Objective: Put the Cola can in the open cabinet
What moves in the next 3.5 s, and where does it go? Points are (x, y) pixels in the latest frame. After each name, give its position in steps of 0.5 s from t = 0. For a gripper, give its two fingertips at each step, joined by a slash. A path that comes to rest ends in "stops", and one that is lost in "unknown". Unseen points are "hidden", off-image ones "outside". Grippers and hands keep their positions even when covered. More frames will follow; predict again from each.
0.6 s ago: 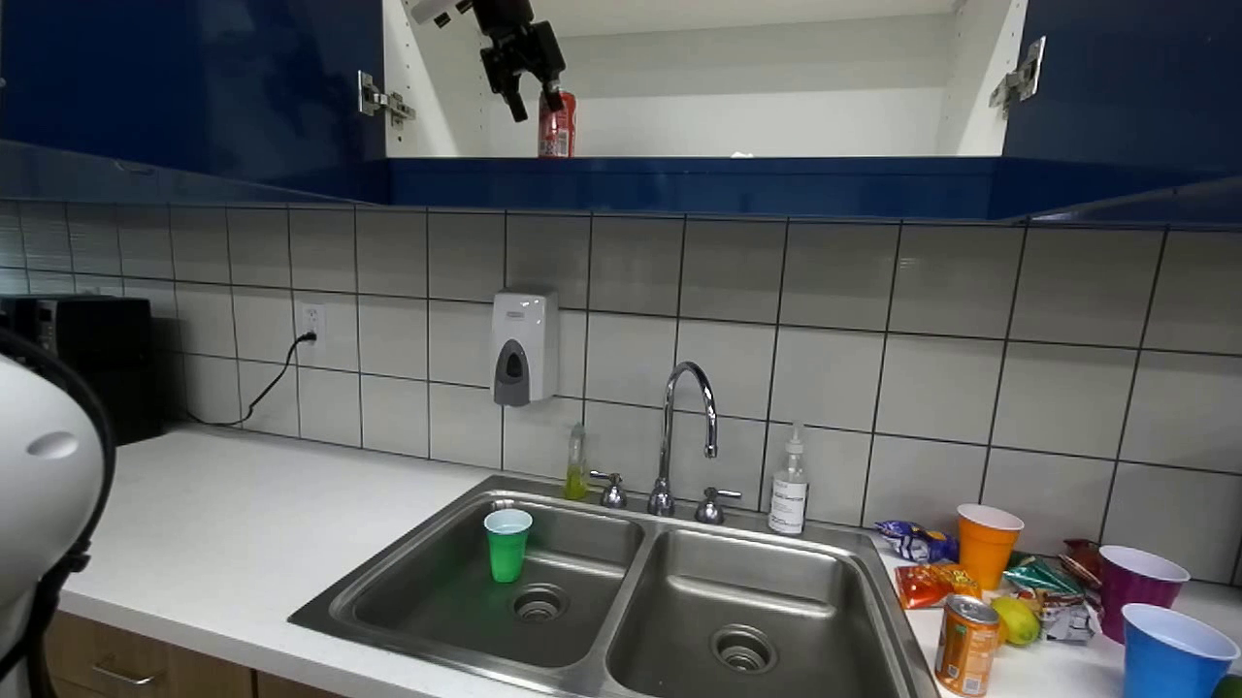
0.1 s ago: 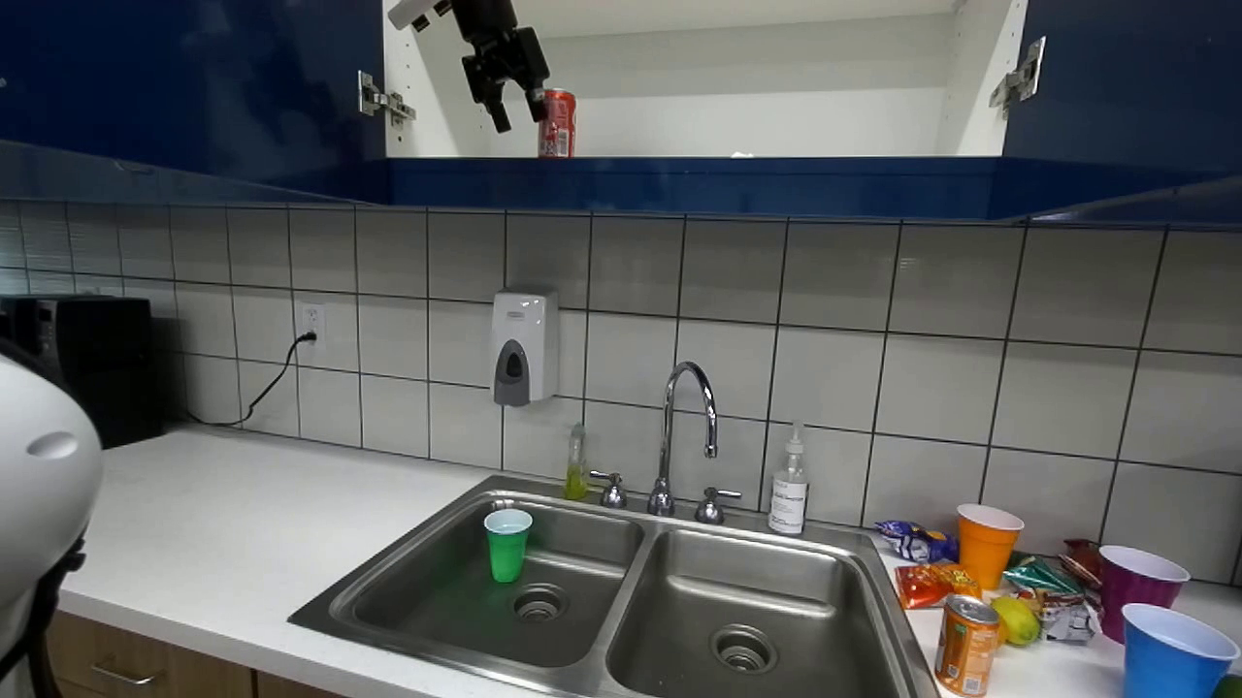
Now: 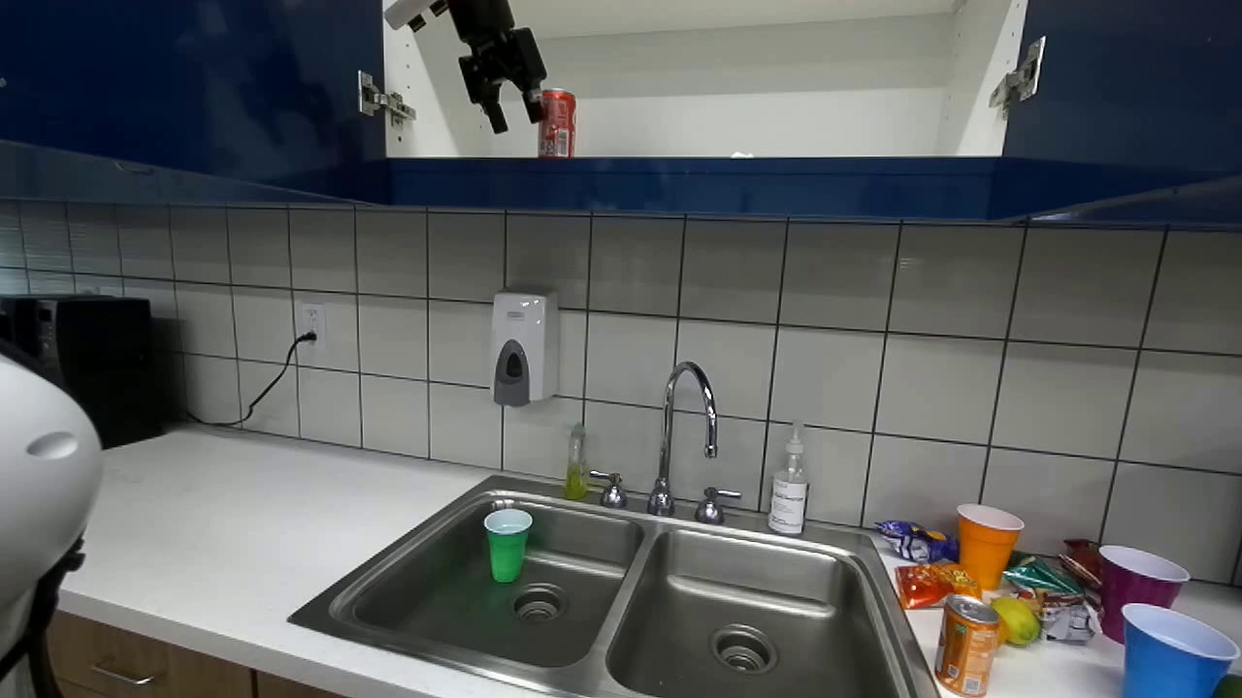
gripper: (540, 121)/(504, 132) (512, 134)/(474, 143) (482, 164)/(443, 172) (465, 204)/(424, 211) (464, 244)/(418, 250) (458, 276)/(411, 282) (454, 287)/(406, 293) (453, 287)/(406, 293)

